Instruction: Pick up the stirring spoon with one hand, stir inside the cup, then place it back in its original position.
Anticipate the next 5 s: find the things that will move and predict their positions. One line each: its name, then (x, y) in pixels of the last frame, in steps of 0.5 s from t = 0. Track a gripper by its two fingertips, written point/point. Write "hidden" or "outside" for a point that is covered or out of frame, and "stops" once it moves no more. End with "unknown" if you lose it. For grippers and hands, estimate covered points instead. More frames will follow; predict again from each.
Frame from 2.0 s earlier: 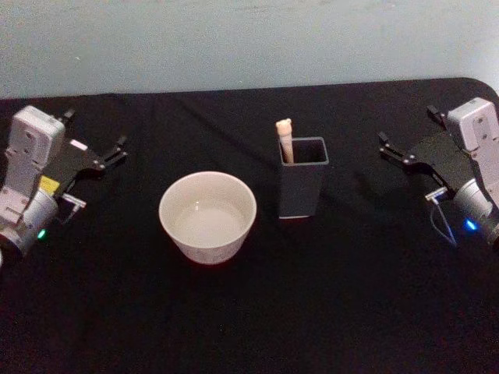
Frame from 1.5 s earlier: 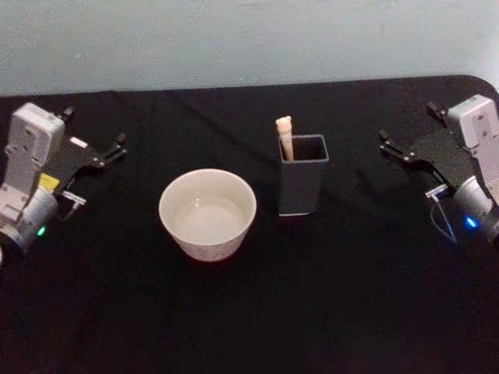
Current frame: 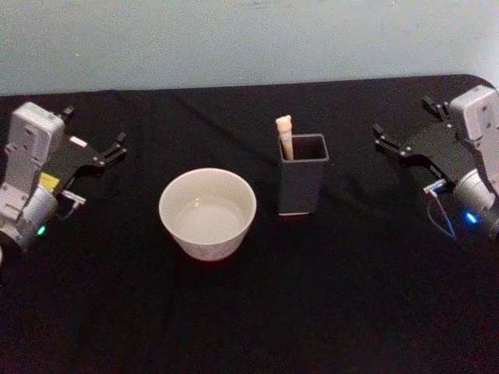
metal spoon with cream bear handle: (290, 162) (290, 162) (290, 162) (290, 162) (290, 162) (290, 162) (290, 162) (290, 162) (290, 162) (289, 159) (292, 145)
robot's right gripper: (379, 127)/(425, 100) (358, 118)/(406, 93) (313, 132)/(359, 105) (288, 136)/(333, 110) (271, 137)/(315, 112) (265, 138)/(308, 114) (258, 136)/(301, 113) (260, 135)/(299, 113) (269, 130)/(290, 118) (275, 127)/(285, 122) (284, 114)/(294, 109)

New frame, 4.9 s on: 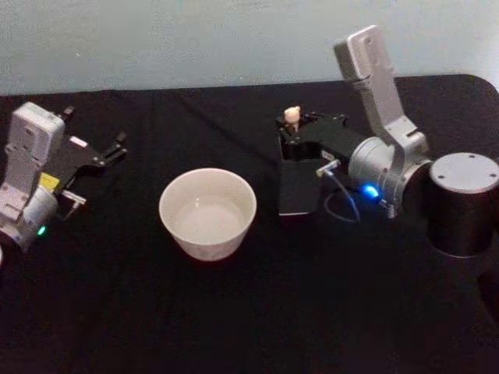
metal spoon with cream bear handle: (290, 153) (299, 116) (301, 86) (273, 98) (244, 126) (227, 150) (219, 162) (214, 165) (210, 165) (208, 170) (218, 170)
robot's right gripper: (281, 119)/(292, 114) (292, 78)/(304, 73) (299, 35)/(311, 31) (264, 43)/(274, 37) (228, 79)/(237, 70) (210, 112)/(218, 102) (205, 126)/(212, 117) (199, 132)/(207, 123) (195, 134)/(203, 126) (193, 139)/(200, 131) (203, 139)/(211, 130)

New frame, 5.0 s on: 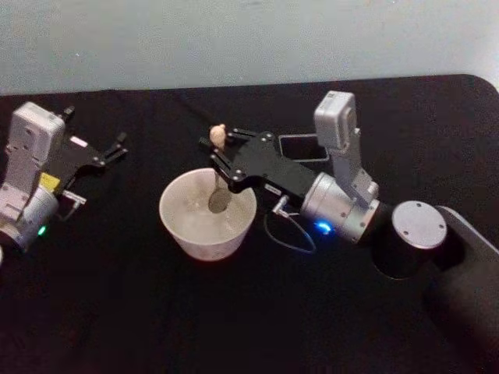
metal spoon with cream bear handle: (218, 170) (230, 183) (221, 178) (212, 173) (203, 168) (224, 175) (217, 194) (214, 183) (211, 172) (218, 168) (220, 188)
robot's right gripper: (203, 139)/(211, 130) (217, 151)/(224, 142) (200, 163)/(207, 153) (177, 153)/(185, 143) (187, 133)/(196, 124) (211, 138)/(219, 130) (203, 160)/(211, 151) (185, 155)/(193, 146) (182, 136)/(190, 128) (205, 134)/(213, 126) (210, 155)/(218, 147)

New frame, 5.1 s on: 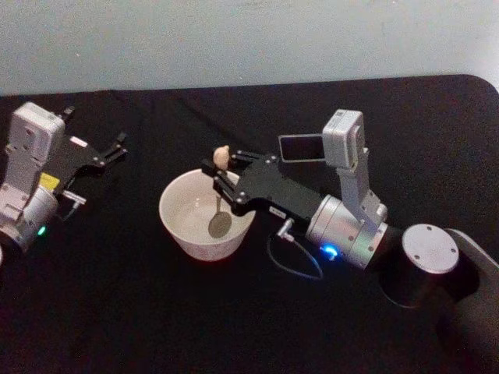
metal spoon with cream bear handle: (220, 193) (202, 193) (193, 179) (208, 171) (213, 157) (252, 130) (292, 104) (314, 100) (306, 125) (302, 151) (301, 161)
robot's right gripper: (207, 159)/(215, 151) (188, 159)/(196, 151) (178, 143)/(187, 136) (195, 136)/(203, 128) (201, 119)/(210, 111) (233, 57)/(244, 50) (297, 26)/(309, 18) (307, 58)/(318, 51) (299, 86)/(309, 80) (295, 115)/(304, 109) (292, 126)/(301, 120)

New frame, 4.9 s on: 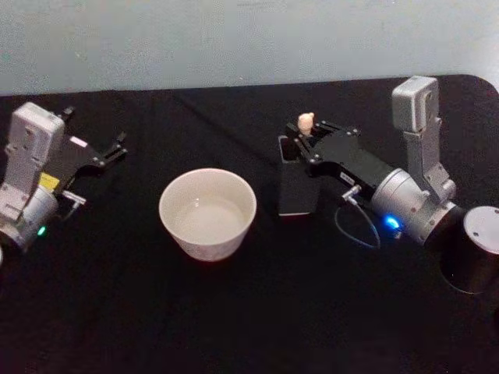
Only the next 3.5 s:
metal spoon with cream bear handle: (301, 160) (300, 164) (294, 162) (289, 161) stops
robot's right gripper: (292, 125)/(301, 119) (292, 129)/(301, 123) (288, 129)/(303, 120) (278, 135)/(313, 113) (290, 92)/(334, 70) (354, 74)/(402, 61) (344, 142)/(387, 127) (344, 139)/(387, 124)

